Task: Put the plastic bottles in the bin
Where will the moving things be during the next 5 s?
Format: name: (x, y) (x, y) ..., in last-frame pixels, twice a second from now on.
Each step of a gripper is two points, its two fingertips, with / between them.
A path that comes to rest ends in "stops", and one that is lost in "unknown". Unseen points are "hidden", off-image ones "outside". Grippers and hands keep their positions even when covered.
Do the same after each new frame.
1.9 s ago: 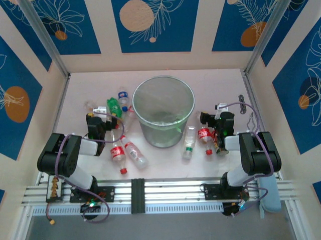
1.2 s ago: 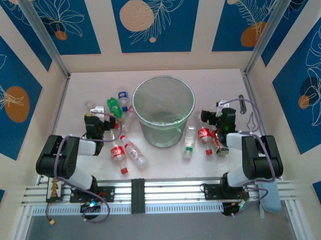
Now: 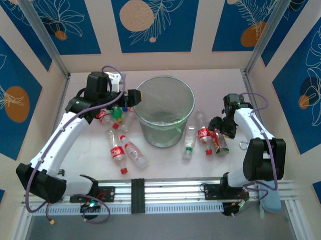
red-labelled bottle with white cap: (218, 139) (218, 139) (218, 140) (220, 137) (196, 117) (172, 98) (162, 102) (160, 111) (160, 116) stops
robot's left gripper: (127, 96)/(140, 96) (130, 100)/(142, 99) (134, 98)/(143, 99) (135, 99)/(142, 100) (136, 98)/(142, 99) (138, 96)/(143, 96) (138, 95)/(142, 96) (139, 94)/(142, 94) stops
robot's right gripper: (212, 132)/(226, 136) (213, 133)/(226, 138) (213, 135)/(223, 139) (216, 131)/(225, 135) (215, 92)/(225, 95) (168, 82)/(177, 81) (156, 104)/(164, 102) (157, 117)/(167, 113) (154, 119)/(167, 113) (168, 97)/(185, 92) (204, 110)/(219, 114)

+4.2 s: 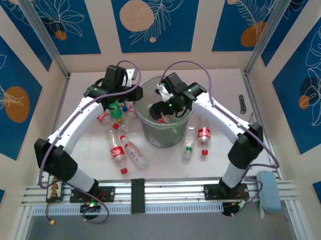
clear cola bottle with red cap: (204, 132) (204, 132) (204, 132) (204, 132) (207, 131) (212, 121) (214, 85) (174, 76) (170, 90) (165, 105) (162, 113)
clear bottle with green neck band: (189, 142) (189, 142) (189, 142) (190, 142) (193, 142) (194, 143) stops
robot's right gripper: (154, 115)/(168, 110) (195, 89)/(212, 89) (203, 119)/(216, 123) (200, 129)/(213, 132) (202, 128)/(212, 131) (209, 118)/(219, 121) (212, 77)/(222, 79) (165, 75)/(174, 73) (160, 100)/(168, 98) (157, 112)/(168, 109) (158, 109)/(168, 106)

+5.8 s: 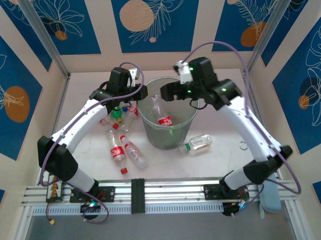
clear bottle with green neck band: (197, 143) (197, 144) (197, 144) (200, 145) (198, 145) (202, 145) (213, 115) (187, 82) (179, 89) (176, 105) (175, 112)
robot's right gripper: (163, 92)/(177, 88) (208, 117)/(223, 122) (197, 137)/(209, 145) (201, 133)/(213, 140) (194, 135)/(208, 141) (197, 139)/(208, 143) (211, 106)/(221, 109) (186, 71)/(196, 71) (165, 94)/(174, 92) (166, 105)/(179, 101) (166, 98)/(179, 93)

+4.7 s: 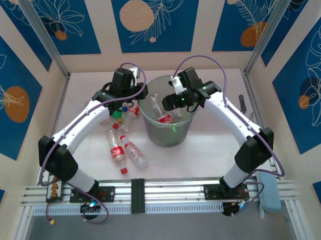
translucent bin with green liner: (169, 110) (171, 109) (175, 108) (177, 108) (178, 107) (178, 107) (177, 107) (177, 107) (175, 107) (173, 108) (172, 109)
red-labelled bottle with white cap: (164, 118) (165, 117) (169, 116) (172, 115) (172, 115) (172, 115) (172, 115) (171, 115) (170, 115) (168, 116) (167, 116)
clear cola bottle with red cap: (162, 113) (164, 112) (168, 111) (170, 110) (171, 110) (171, 110) (171, 110) (170, 110) (168, 110) (167, 111) (166, 112)
clear bottle with green neck band: (175, 111) (177, 112) (180, 112) (183, 111) (183, 110) (183, 110) (183, 110) (182, 110) (181, 111) (179, 111) (178, 112)
clear cola bottle with red cap: (117, 151) (117, 151) (117, 151) (117, 151) (117, 151) (117, 151) (116, 150) (116, 148) (110, 106) (152, 72) (179, 91)
robot's left gripper: (144, 90)/(147, 89) (145, 89)/(147, 89) (154, 86)/(157, 86) (151, 85)/(163, 85) (133, 81)/(152, 82) (103, 139)/(117, 136) (109, 154)/(121, 149) (112, 152)/(120, 148) (104, 115)/(112, 113) (146, 69)/(153, 69) (174, 94)/(180, 95)
robot's right gripper: (166, 105)/(179, 100) (175, 90)/(188, 86) (205, 97)/(213, 98) (204, 99)/(209, 100) (205, 98)/(209, 99) (205, 98)/(209, 99) (204, 98)/(208, 99) (204, 98)/(207, 99) (202, 98)/(206, 99) (200, 99)/(204, 100) (199, 99)/(202, 100)

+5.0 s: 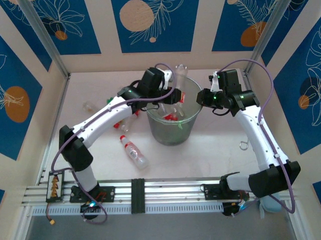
clear cola bottle with red cap: (179, 91) (177, 101) (181, 104) stops
white-labelled bottle with red cap: (135, 153) (135, 153) (135, 153) (135, 153) (135, 153) (135, 153) (135, 153) (135, 153) (134, 155) (132, 148) (117, 107)
robot's left gripper: (174, 95)/(180, 95) (170, 106)/(180, 107) (169, 99)/(183, 101) (174, 99)/(182, 100) (165, 93)/(180, 95) (108, 109)/(126, 106) (117, 152)/(130, 142) (123, 149)/(132, 138) (123, 149)/(128, 143) (122, 139)/(126, 134) (106, 96)/(112, 93)

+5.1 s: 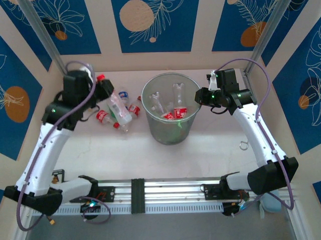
white-labelled bottle with red cap: (115, 102) (149, 71) (165, 93) (168, 105) (169, 106) (168, 107) stops
robot's left gripper: (105, 87)/(110, 85) (144, 50)/(149, 50) (168, 85)/(172, 85) (169, 98)/(173, 98) (168, 99)/(178, 99) (161, 93)/(178, 95) (156, 89)/(174, 91) (145, 84)/(164, 85) (110, 92)/(129, 89) (116, 110)/(130, 108) (122, 115)/(135, 114)
robot's right gripper: (197, 98)/(200, 98) (196, 97)/(200, 98) (196, 97)/(200, 98) (195, 97)/(199, 97) (194, 97)/(198, 97) (194, 97)/(197, 97) (192, 97)/(197, 98) (189, 97)/(199, 98) (190, 95)/(203, 97) (193, 95)/(207, 97) (195, 97)/(208, 99)

